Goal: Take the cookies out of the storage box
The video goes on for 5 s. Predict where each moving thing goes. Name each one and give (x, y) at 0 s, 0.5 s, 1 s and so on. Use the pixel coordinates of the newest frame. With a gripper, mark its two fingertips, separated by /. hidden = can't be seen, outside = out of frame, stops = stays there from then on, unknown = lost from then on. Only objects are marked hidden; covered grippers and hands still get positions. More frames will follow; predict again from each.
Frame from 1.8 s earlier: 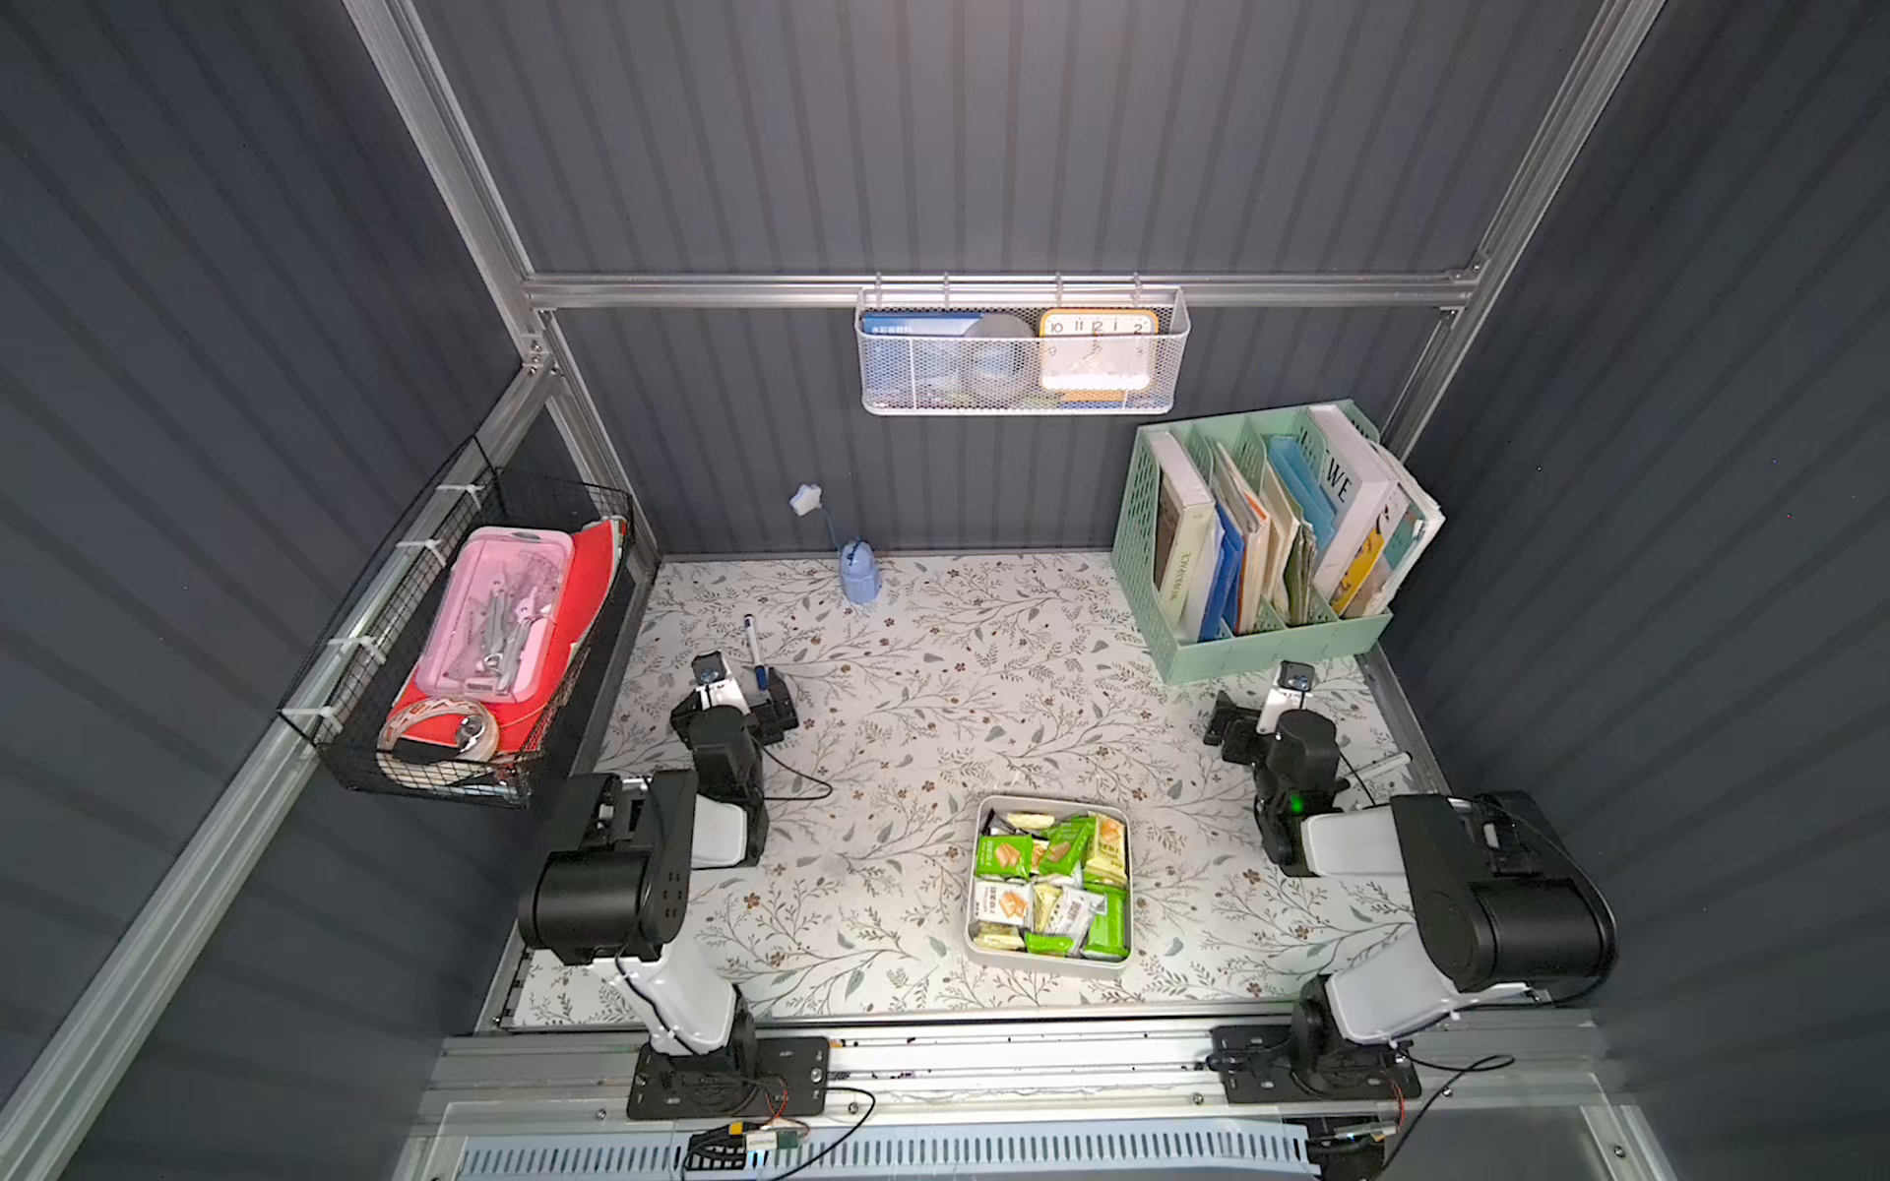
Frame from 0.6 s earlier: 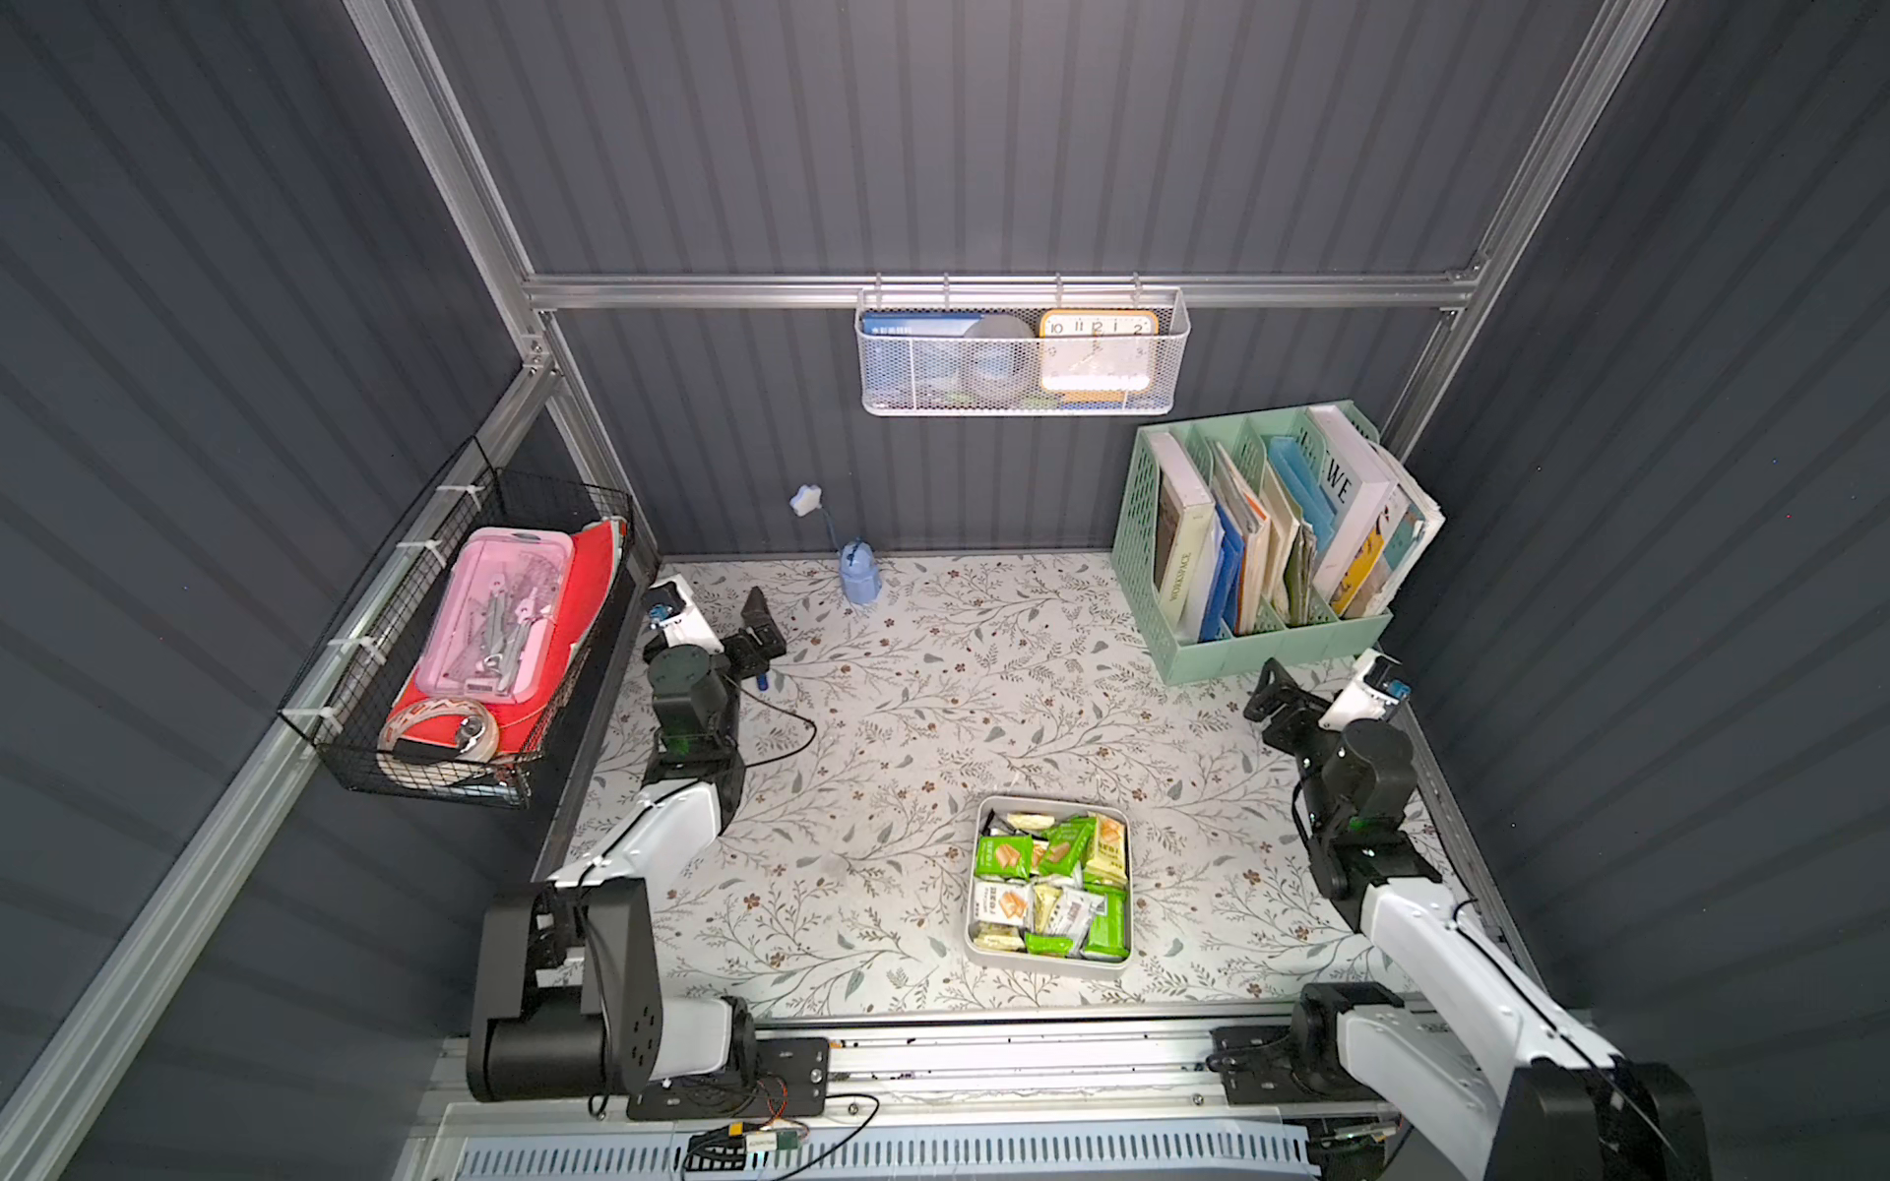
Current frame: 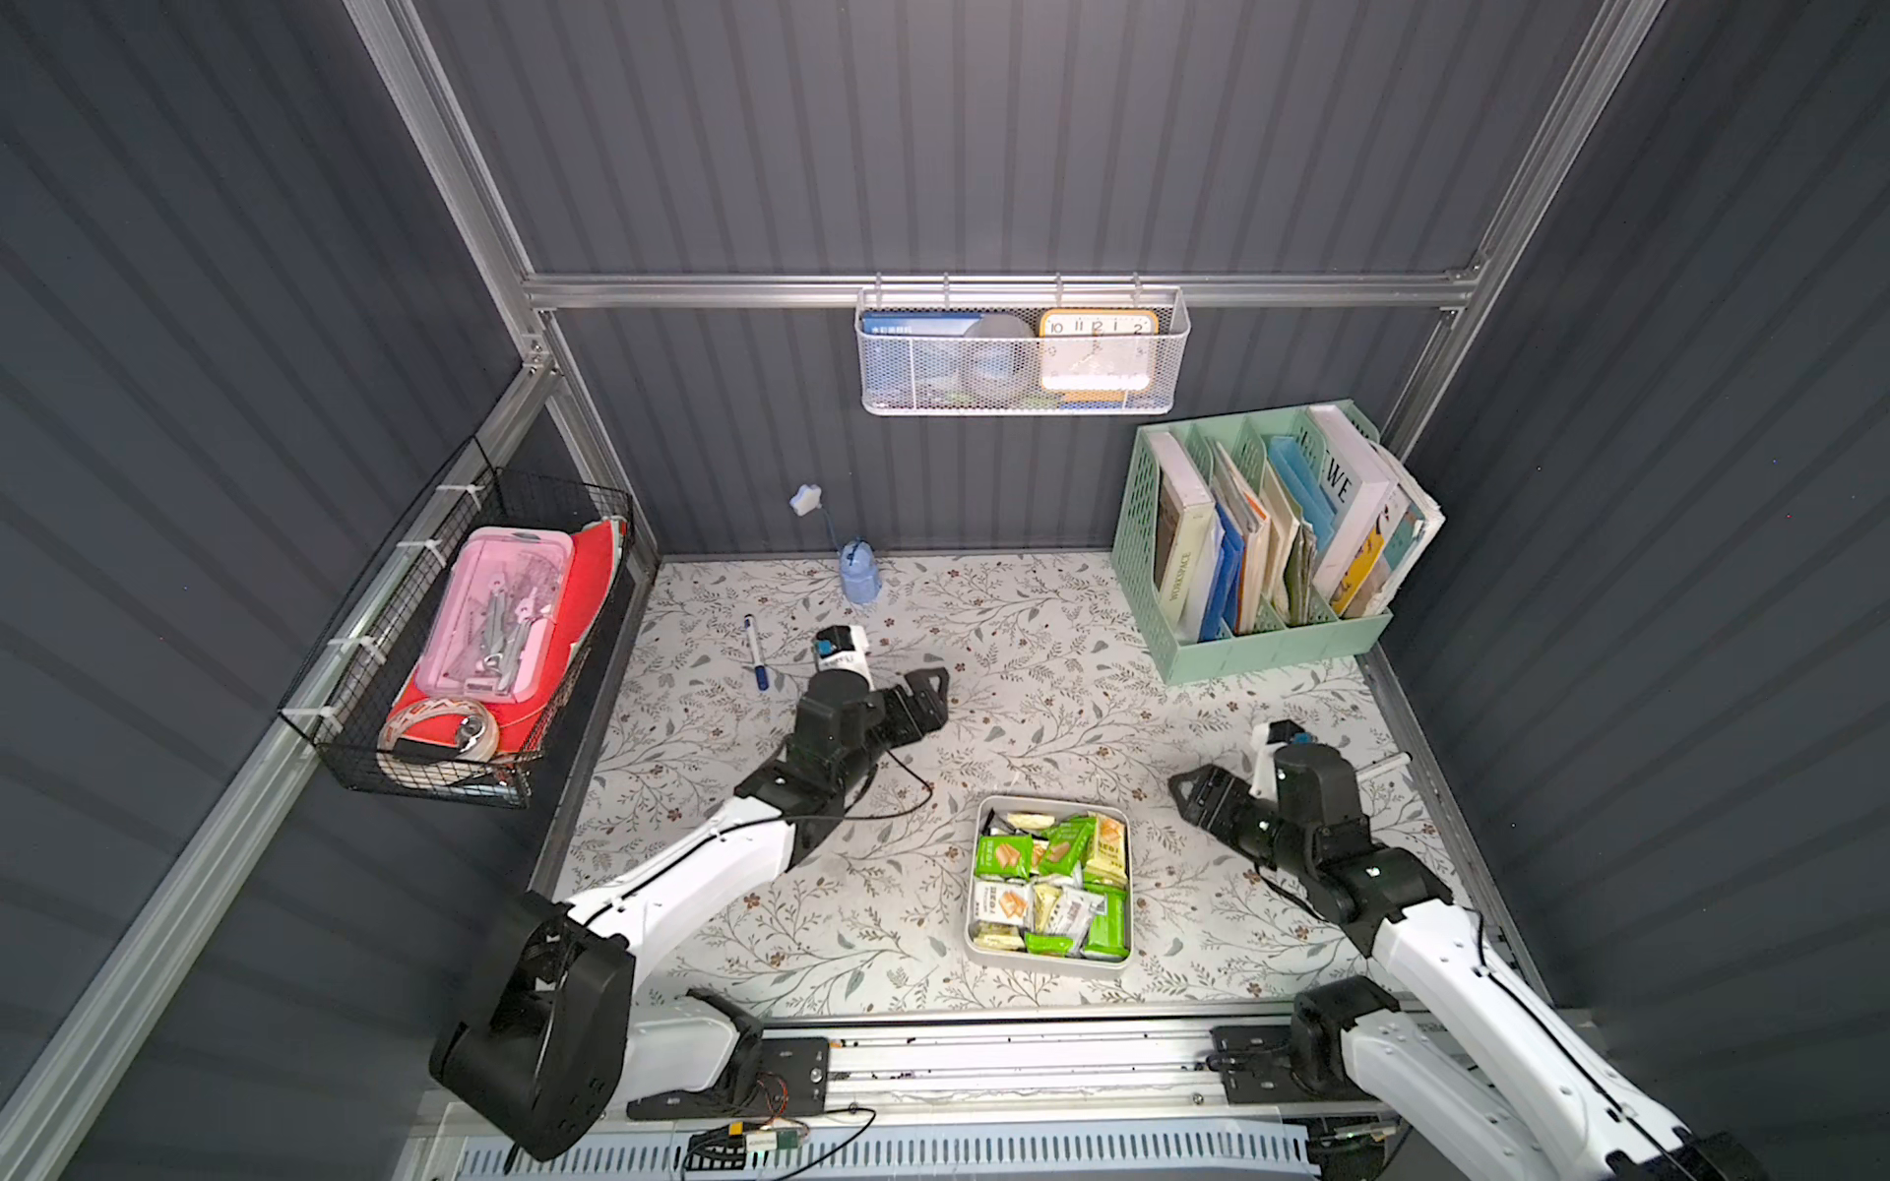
clear storage box: (1048, 883) (1048, 883) (1048, 883) (1045, 871) (1035, 851) (998, 794) (986, 771) stops
green cookie packet: (1066, 847) (1066, 847) (1066, 847) (1061, 838) (1048, 818) (1008, 763) (998, 741) hidden hidden hidden hidden
green cookie packet: (1007, 856) (1007, 856) (1007, 856) (1004, 848) (993, 831) (957, 778) (945, 759) hidden hidden hidden hidden
white cookie packet: (1069, 912) (1069, 912) (1069, 912) (1066, 901) (1055, 879) (1017, 817) (1007, 791) stops
green cookie packet: (1054, 936) (1054, 936) (1054, 936) (1049, 924) (1038, 903) (1004, 840) (992, 815) stops
small pale yellow cookie packet: (998, 936) (998, 936) (998, 936) (995, 926) (986, 906) (955, 847) (945, 824) stops
left gripper: (942, 670)/(945, 703) (992, 735)/(995, 768) (969, 747)/(972, 777) (957, 762)/(960, 790) (943, 778)/(946, 803) (924, 795)/(927, 816) (944, 776)/(947, 800) (996, 744)/(1004, 764) (1022, 735)/(1043, 744) stops
right gripper: (1178, 809)/(1172, 779) (1146, 883)/(1143, 859) (1131, 901)/(1134, 874) (1121, 884)/(1126, 864) (1103, 857)/(1109, 843) (1054, 789)/(1060, 777) (1046, 753)/(1050, 733) (1107, 783)/(1104, 751) (1161, 809)/(1152, 774) stops

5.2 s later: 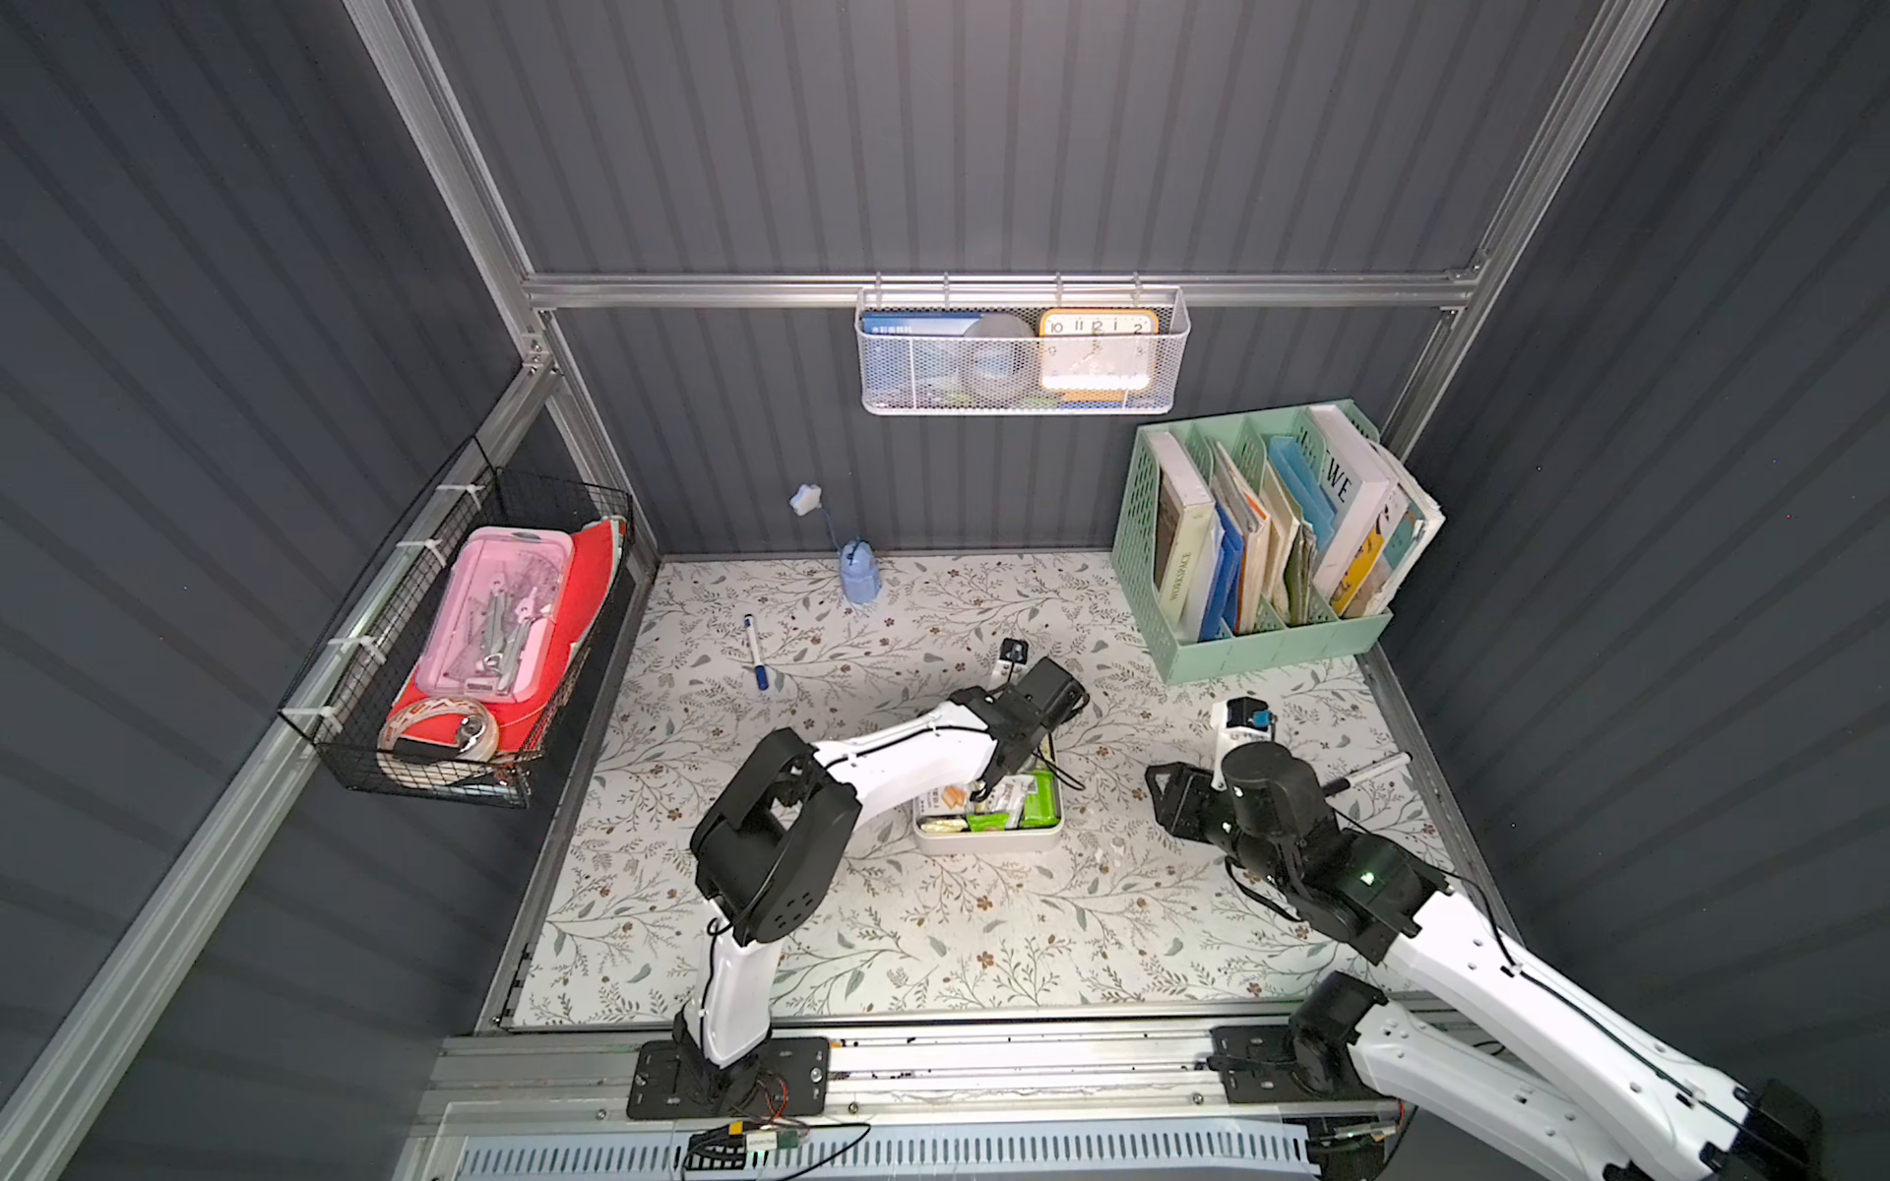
green cookie packet: hidden hidden hidden hidden hidden hidden (1140, 762) (1199, 824) hidden hidden hidden
left gripper: (1022, 738)/(1045, 744) (1025, 735)/(1043, 741) (1031, 735)/(1039, 741) (1038, 717)/(1046, 724) (1045, 699)/(1052, 707) (1036, 685)/(1043, 694) (1140, 750)/(1140, 765) (1202, 815)/(1202, 830) (1188, 807)/(1202, 835) (1128, 786)/(1149, 825) (1025, 772)/(1036, 803)
right gripper: (1158, 809)/(1149, 774) (1161, 803)/(1152, 768) (1161, 803)/(1152, 768) (1160, 803)/(1151, 768) (1158, 803)/(1150, 768) (1161, 803)/(1152, 768) (1217, 856)/(1205, 818) (1237, 862)/(1225, 824) (1237, 862)/(1225, 824) (1182, 835)/(1172, 799) (1096, 795)/(1084, 763)

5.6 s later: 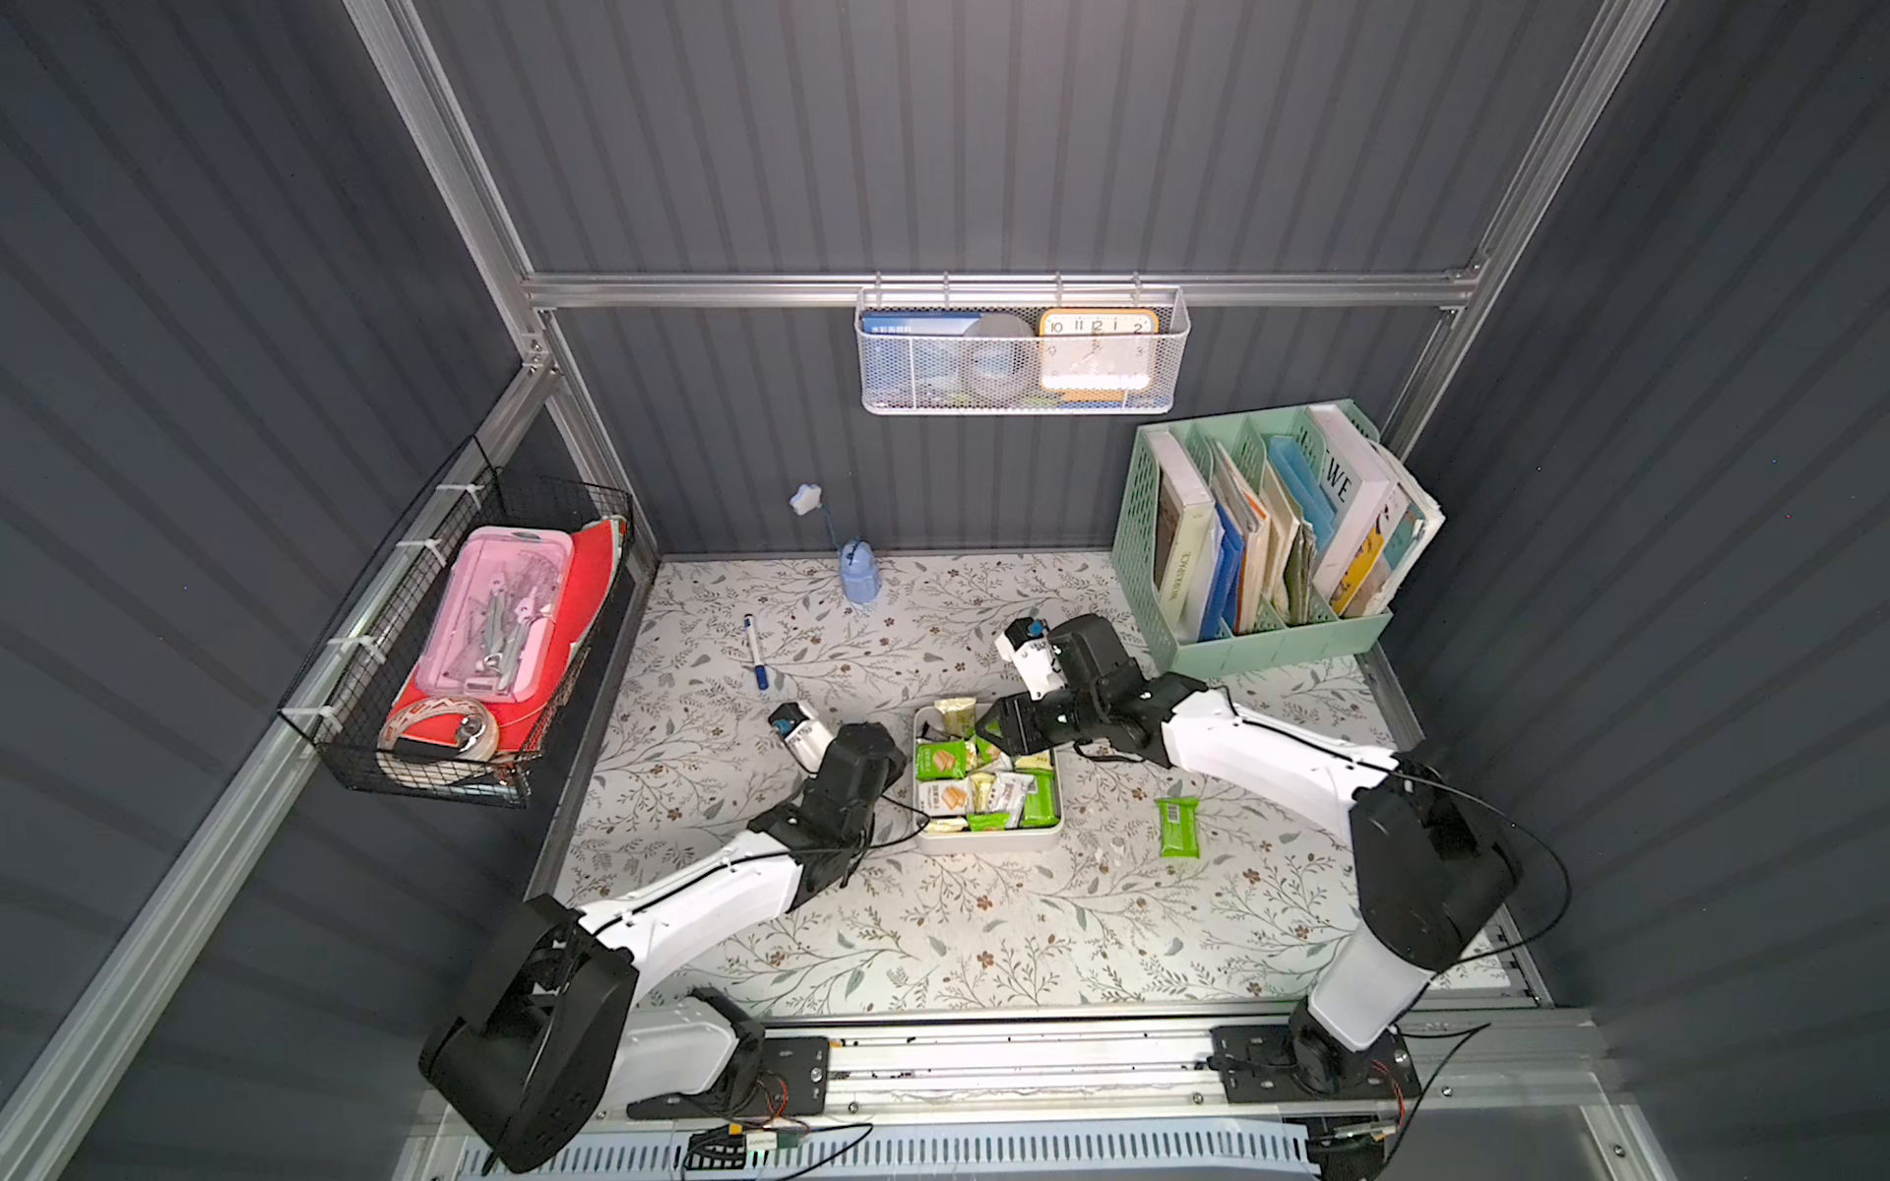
green cookie packet: (945, 759) (945, 759) (945, 759) (945, 756) (945, 744) (997, 765) (1063, 794) (1128, 824) (1128, 827) stops
right gripper: (992, 747)/(978, 720) (967, 751)/(953, 730) (949, 755)/(939, 737) (943, 750)/(937, 741) (950, 735)/(944, 726) (1006, 760)/(1001, 750) (1074, 795)/(1070, 784) (1143, 830)/(1140, 818) (1143, 815)/(1143, 785) (1112, 827)/(1106, 791) (1106, 831)/(1097, 792)

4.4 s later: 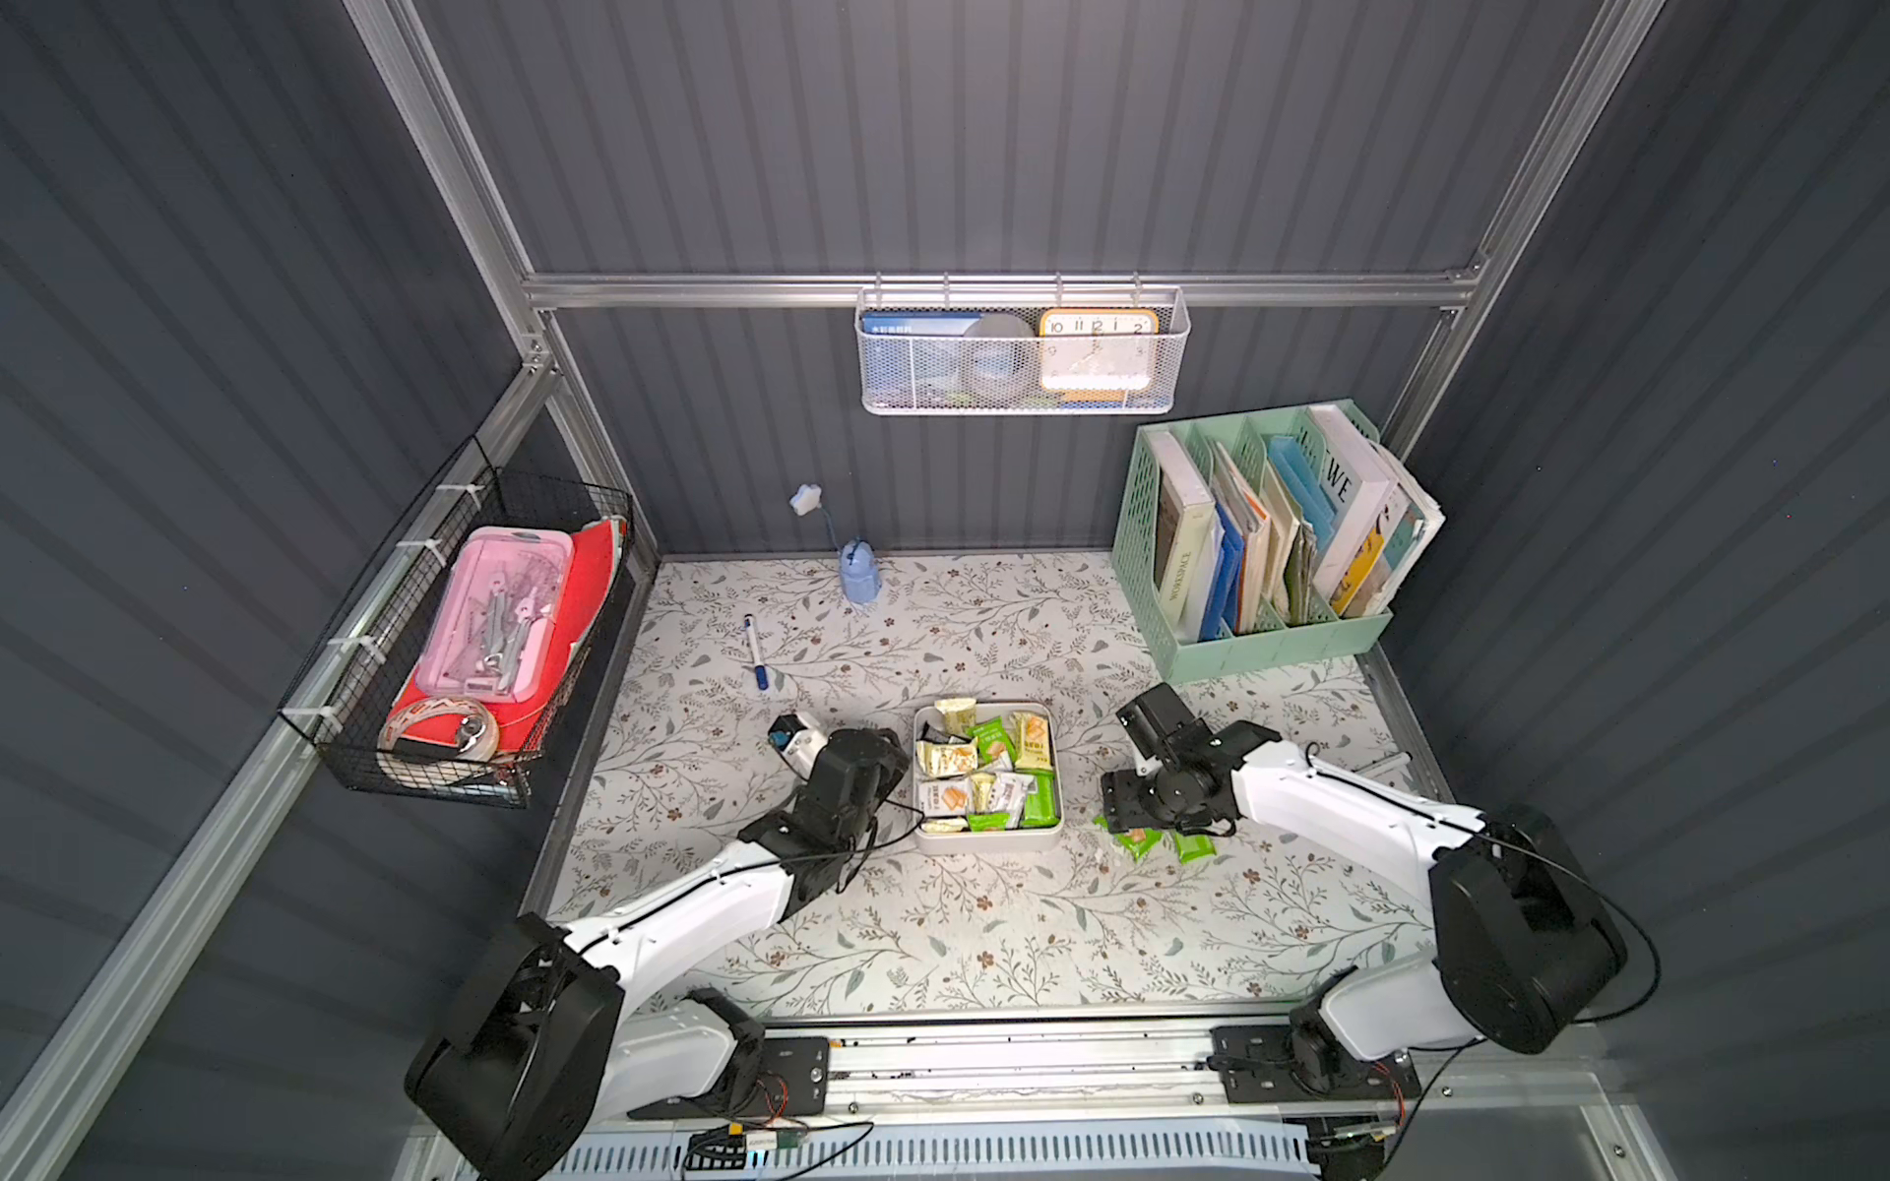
white cookie packet: (1007, 791) (1007, 791) (1007, 791) (1007, 791) (1007, 791) (1007, 791) (1007, 791) (1007, 791) (1010, 789) (1031, 754) (1105, 817)
left gripper: (901, 753)/(904, 774) (901, 753)/(904, 774) (901, 753)/(904, 774) (901, 753)/(904, 774) (936, 714)/(938, 741) (975, 703)/(974, 738) (1016, 745)/(1007, 780) (1016, 761)/(1004, 789) (1008, 767)/(1002, 784) (1028, 730)/(1025, 742) (1105, 793)/(1100, 808)
right gripper: (1113, 827)/(1107, 791) (1107, 830)/(1099, 791) (1101, 836)/(1093, 794) (1116, 836)/(1110, 797) (1083, 784)/(1083, 752) (1079, 772)/(1079, 739) (1101, 785)/(1096, 753) (1101, 785)/(1096, 753) (1107, 785)/(1098, 753) (1142, 783)/(1134, 745) (1184, 788)/(1181, 750)

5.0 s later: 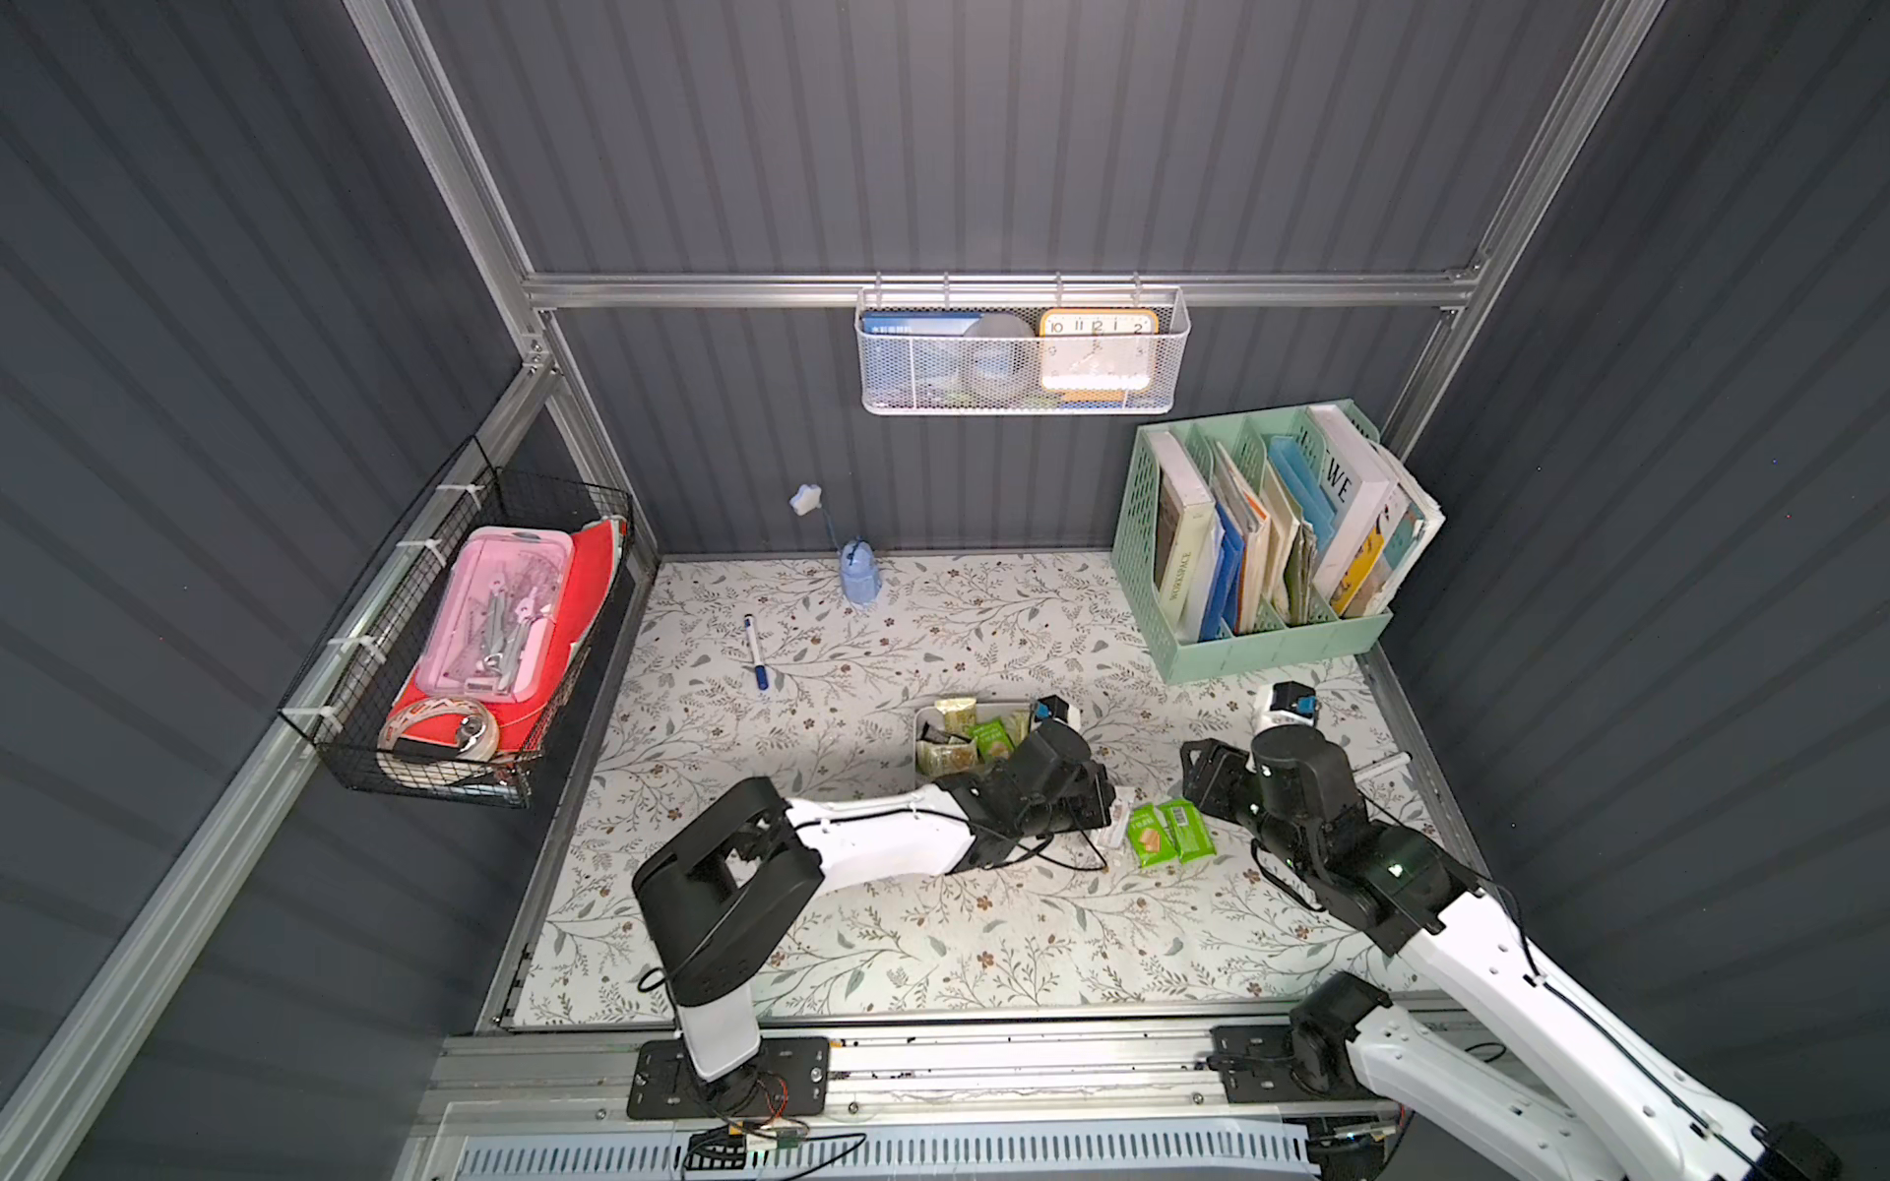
green cookie packet: hidden hidden hidden (992, 815) (992, 815) (992, 815) (991, 814) (988, 810) (988, 793) (1020, 778) (1065, 767)
left gripper: (1110, 797)/(1105, 812) (1126, 805)/(1117, 824) (1136, 787)/(1119, 825) (1031, 725)/(1031, 755) (956, 714)/(961, 751) (919, 724)/(922, 754) (913, 732)/(916, 758) stops
right gripper: (1187, 788)/(1184, 750) (1187, 791)/(1184, 753) (1174, 794)/(1170, 756) (1102, 799)/(1087, 767) (1032, 817)/(1012, 793) (1010, 816)/(990, 800) (1002, 819)/(983, 806) (992, 814)/(981, 804) (995, 790)/(986, 779) (1031, 774)/(1023, 762) (1080, 766)/(1073, 754)

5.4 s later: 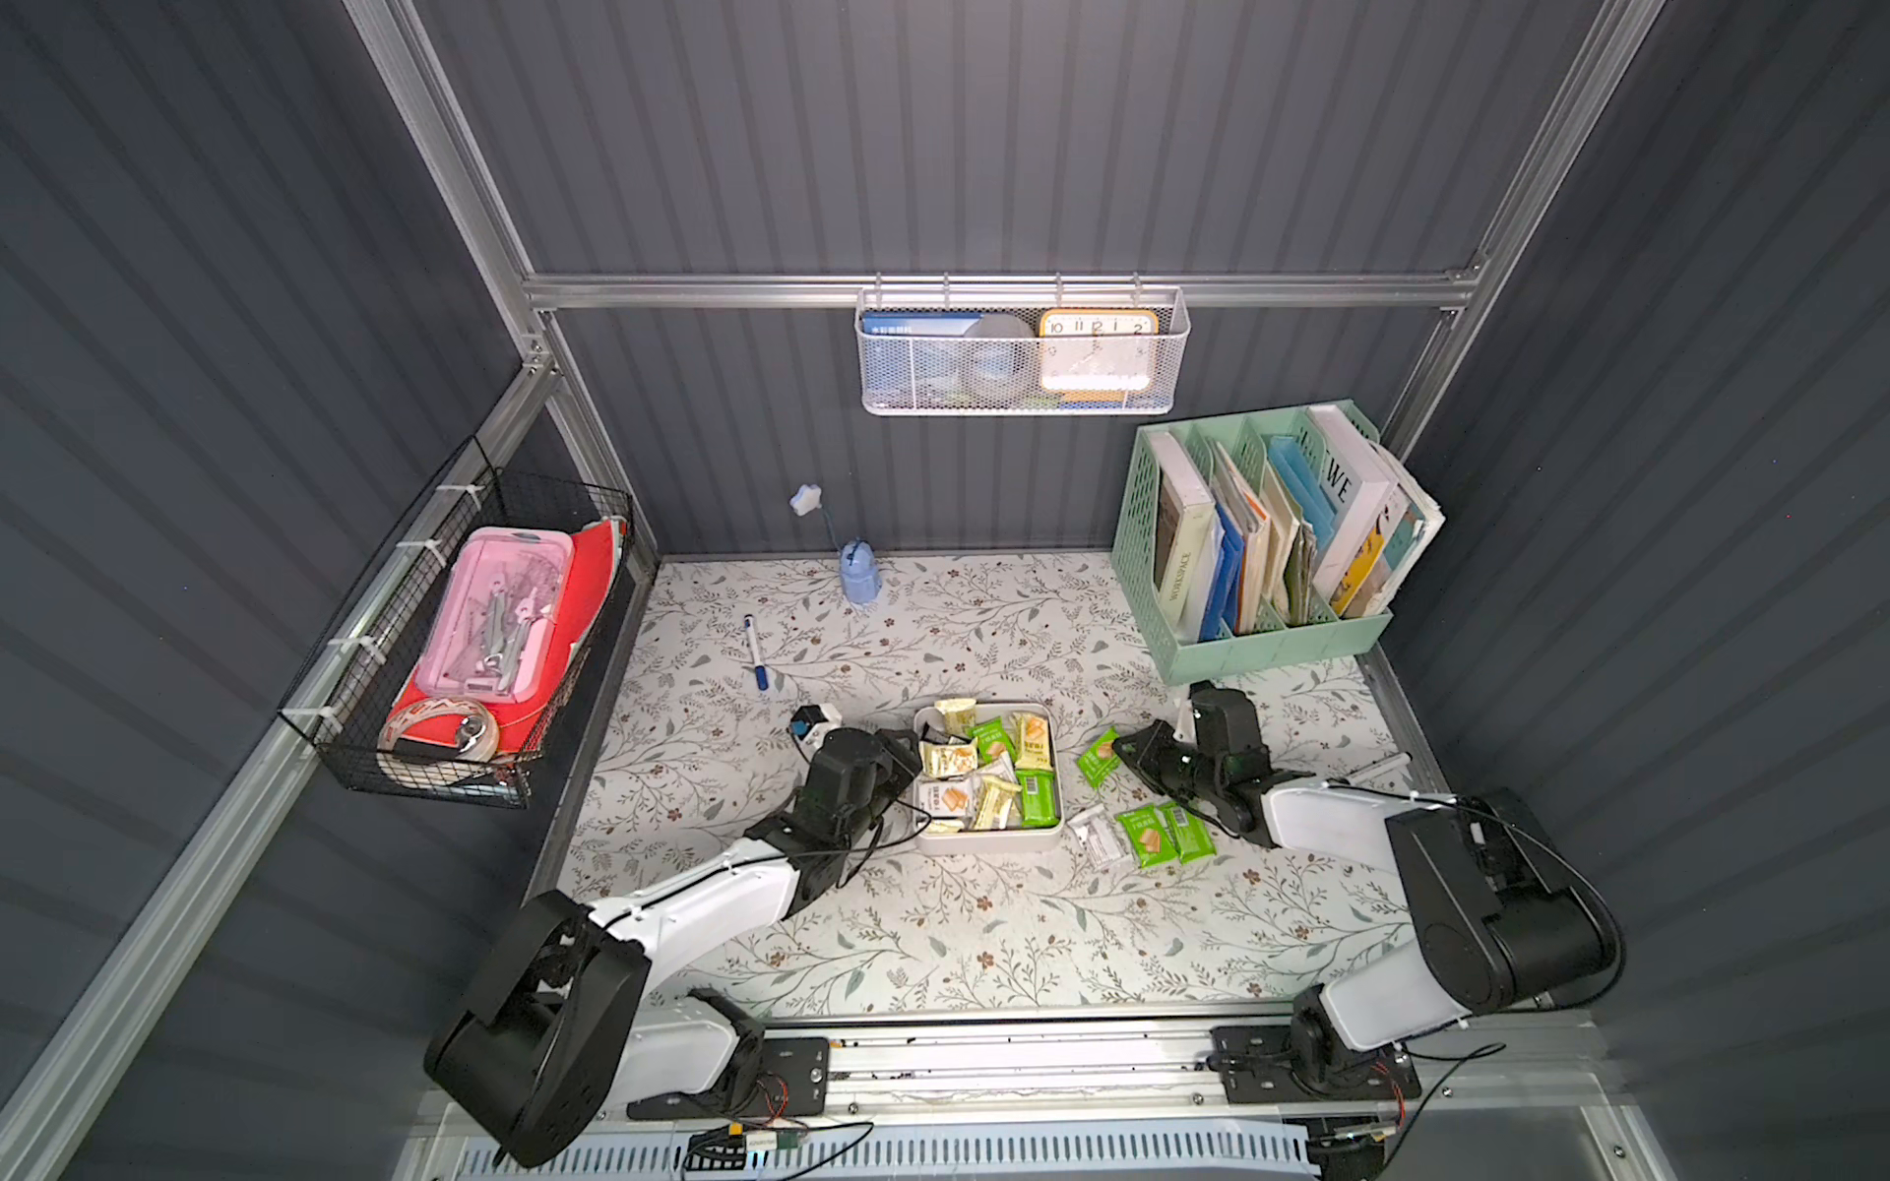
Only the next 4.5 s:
small pale yellow cookie packet: (945, 824) (945, 824) (945, 824) (945, 824) hidden hidden hidden hidden hidden (1149, 782)
left gripper: (916, 744)/(918, 765) (924, 744)/(924, 768) (882, 761)/(885, 785) (862, 768)/(865, 791) (860, 768)/(863, 791) (859, 768)/(862, 791) (866, 764)/(869, 788) (875, 760)/(878, 783) stops
right gripper: (1119, 759)/(1113, 747) (1128, 759)/(1119, 726) (1020, 823)/(996, 803) (959, 838)/(933, 824) (947, 831)/(931, 821) (943, 810)/(930, 801) (985, 792)/(975, 784) (1098, 788)/(1091, 778) (1143, 768)/(1131, 762) (1146, 771)/(1122, 762)

